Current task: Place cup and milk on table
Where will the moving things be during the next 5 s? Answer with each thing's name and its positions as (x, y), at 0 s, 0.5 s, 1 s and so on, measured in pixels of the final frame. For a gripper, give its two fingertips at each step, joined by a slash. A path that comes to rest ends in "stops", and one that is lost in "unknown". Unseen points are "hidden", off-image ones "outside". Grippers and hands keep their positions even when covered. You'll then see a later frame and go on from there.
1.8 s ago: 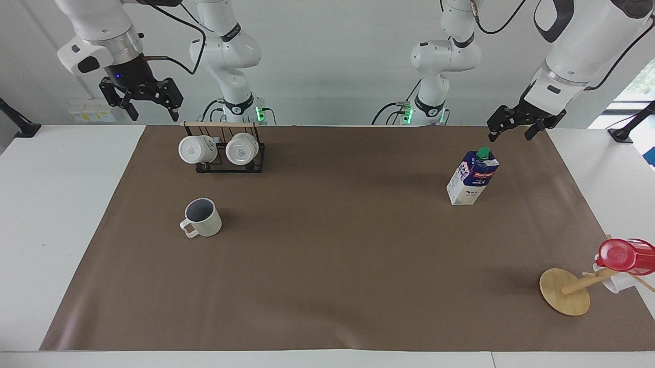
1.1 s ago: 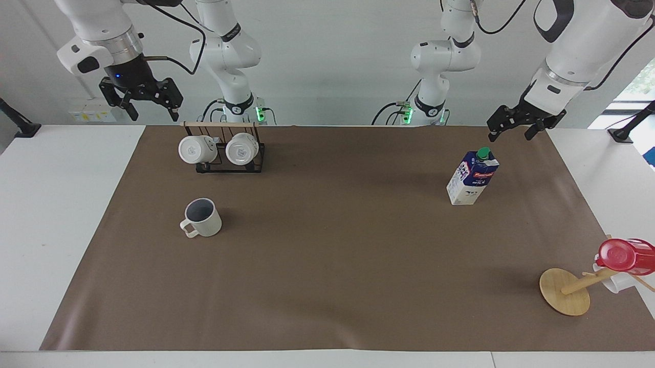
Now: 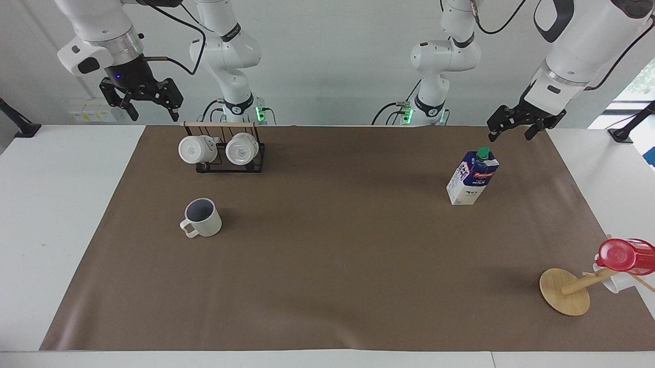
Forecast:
robot's right gripper: (137, 118)/(175, 119) (137, 118)/(175, 119) (137, 117)/(174, 117) (136, 115)/(174, 116) (137, 115)/(175, 116) (138, 116)/(176, 117) (138, 121)/(176, 122) (172, 173)/(206, 175) (184, 200)/(216, 203) (194, 213)/(223, 217) (197, 216)/(225, 220)

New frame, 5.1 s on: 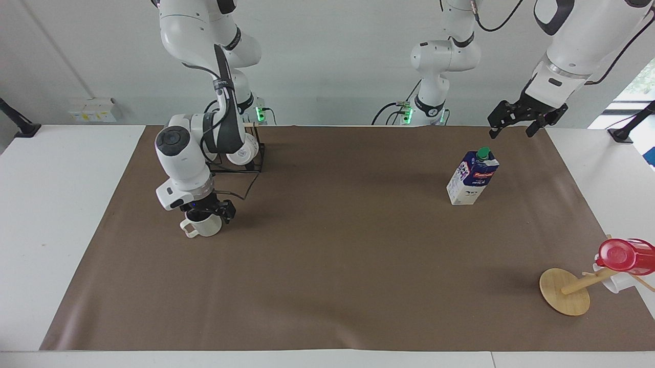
white mug with dark interior: (202, 218) (202, 218) (198, 223) (216, 220) (260, 207) (298, 196) (313, 197) (317, 198) (320, 198) stops
robot's left gripper: (494, 136)/(528, 134) (494, 136)/(528, 134) (494, 136)/(528, 134) (489, 136)/(522, 135) (480, 140)/(512, 139) (477, 146)/(509, 145) (473, 151)/(504, 150) (469, 151)/(500, 151) (466, 153)/(495, 153) (467, 157)/(496, 157) (468, 159)/(497, 159)
robot's right gripper: (198, 217)/(226, 222) (210, 221)/(218, 222) (212, 223)/(214, 223) (228, 221)/(229, 221) (276, 209)/(277, 209) (311, 198)/(312, 198) (329, 201)/(330, 202) (330, 202)/(331, 202) stops

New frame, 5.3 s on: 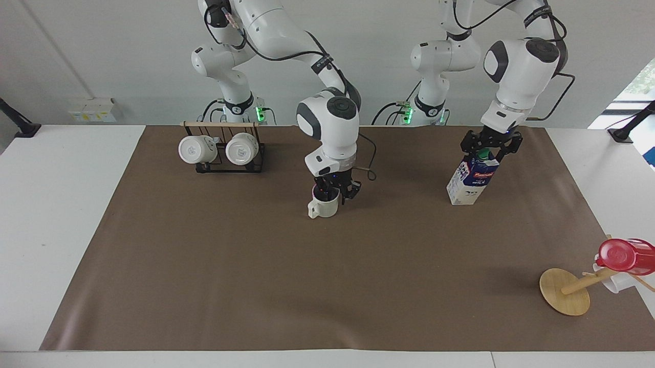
blue and white milk carton: (472, 177) (472, 177) (472, 177) (472, 177) (472, 177) (471, 177) (459, 172) (439, 168) (406, 171) (380, 180) (374, 188)
robot's left gripper: (467, 160)/(496, 161) (466, 161)/(494, 161) (465, 161)/(492, 162) (468, 163)/(488, 163) (469, 163)/(487, 164) (471, 163)/(489, 163) (457, 157)/(476, 157) (430, 149)/(448, 148) (407, 155)/(424, 154) (371, 164)/(388, 163) (367, 174)/(384, 173)
robot's right gripper: (330, 200)/(342, 203) (323, 198)/(350, 203) (293, 190)/(324, 194) (254, 181)/(286, 187) (191, 161)/(224, 167) (154, 148)/(188, 153) (141, 119)/(176, 125) (138, 96)/(174, 102) (140, 99)/(176, 103) stops

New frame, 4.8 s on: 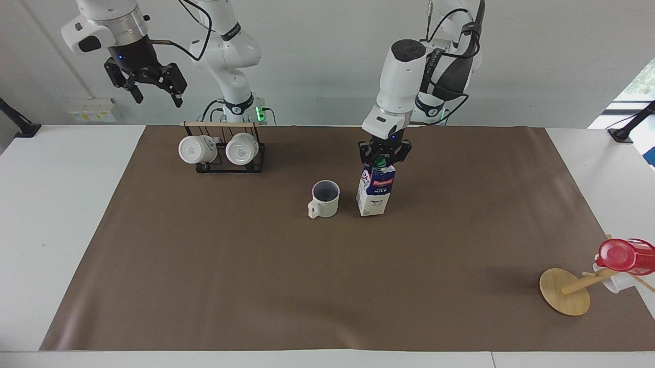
robot's left gripper: (370, 172)/(387, 171) (365, 175)/(383, 174) (362, 175)/(386, 174) (356, 172)/(385, 170) (365, 162)/(395, 158) (410, 151)/(442, 147) (462, 144)/(497, 141) (486, 140)/(521, 138) stops

